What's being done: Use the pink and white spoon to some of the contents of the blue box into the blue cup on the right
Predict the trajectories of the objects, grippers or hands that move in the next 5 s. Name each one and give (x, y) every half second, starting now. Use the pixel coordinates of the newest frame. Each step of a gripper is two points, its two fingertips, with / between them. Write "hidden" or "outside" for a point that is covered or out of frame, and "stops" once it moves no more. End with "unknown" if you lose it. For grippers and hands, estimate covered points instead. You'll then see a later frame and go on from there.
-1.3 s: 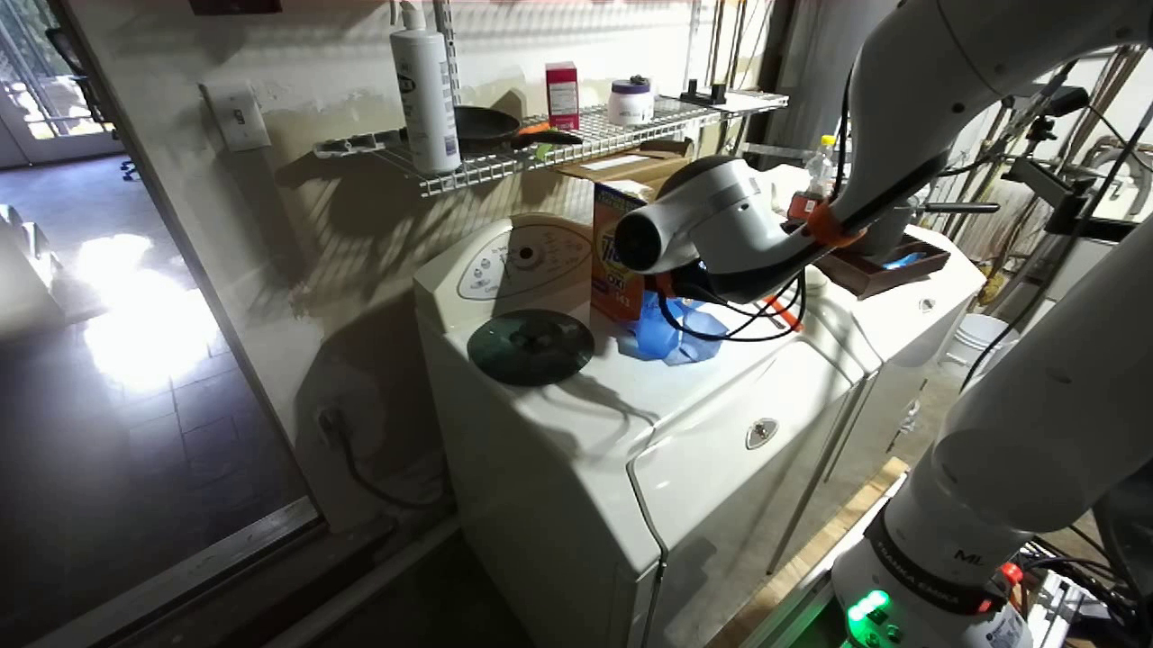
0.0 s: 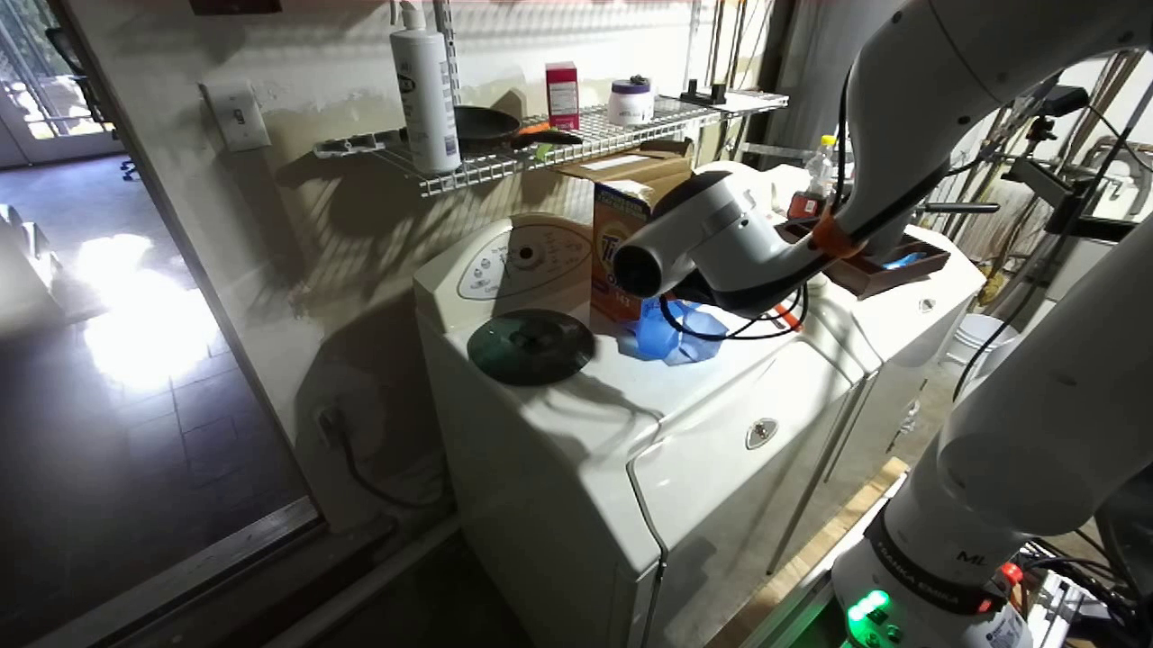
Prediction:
pink and white spoon: hidden hidden (724, 295) (729, 297) (735, 297) (737, 306) (738, 318) (739, 330) stops
gripper: (720, 214)/(711, 212) (737, 223)/(727, 222) (745, 252)/(736, 250) (754, 267)/(745, 265) (761, 271)/(753, 269) (765, 282)/(757, 280) (758, 297)/(750, 295) (757, 309)/(749, 307) (757, 314)/(749, 312) (765, 317)/(744, 312) (779, 284)/(739, 275)

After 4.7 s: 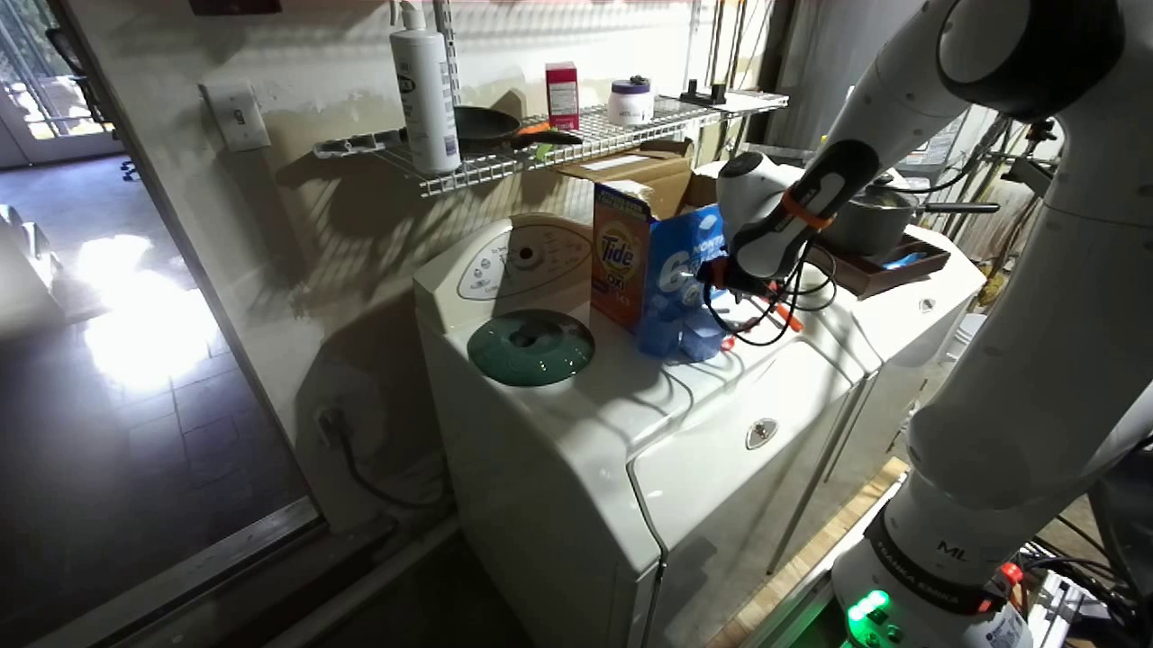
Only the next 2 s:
gripper: (770, 310)/(740, 302) (789, 254)/(747, 247) (798, 201)/(750, 201) (769, 195)/(721, 195) (776, 202)/(728, 211)

